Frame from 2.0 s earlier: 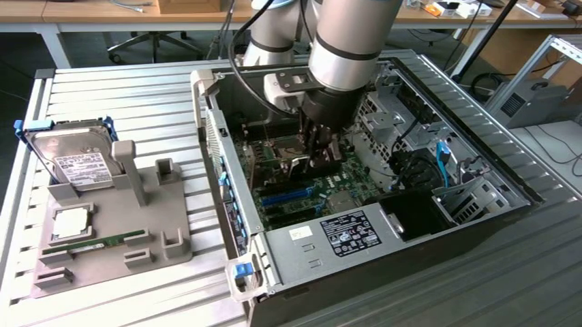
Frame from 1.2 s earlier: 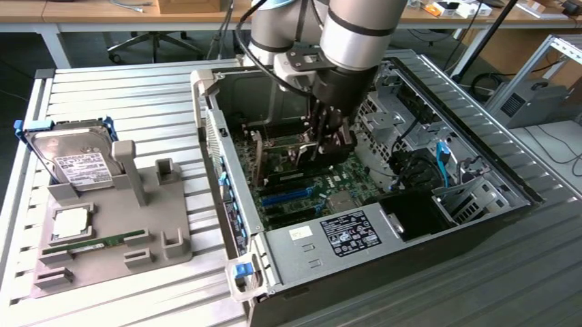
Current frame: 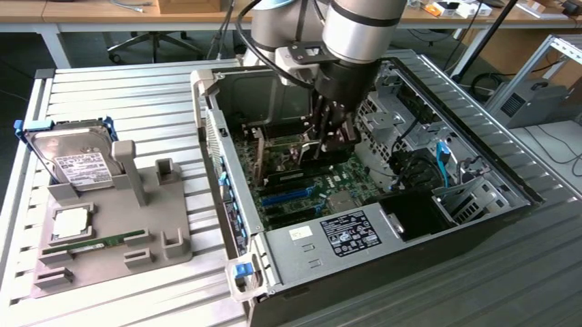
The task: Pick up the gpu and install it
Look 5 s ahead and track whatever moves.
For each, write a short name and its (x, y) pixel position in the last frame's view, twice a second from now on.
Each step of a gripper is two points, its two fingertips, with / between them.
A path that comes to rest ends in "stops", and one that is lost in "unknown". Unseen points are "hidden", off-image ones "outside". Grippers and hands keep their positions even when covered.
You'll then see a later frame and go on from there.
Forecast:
graphics card: (307, 153) (308, 158) (308, 162) (307, 165) (305, 167) (304, 170) (303, 173) (299, 176) (297, 178) stops
gripper: (317, 145)/(321, 153) (318, 150)/(322, 158) (318, 151)/(322, 160) (317, 151)/(320, 159) (317, 154)/(321, 162) (316, 158)/(320, 166) (314, 162)/(318, 171) (310, 167)/(314, 175) (307, 170)/(310, 178) stops

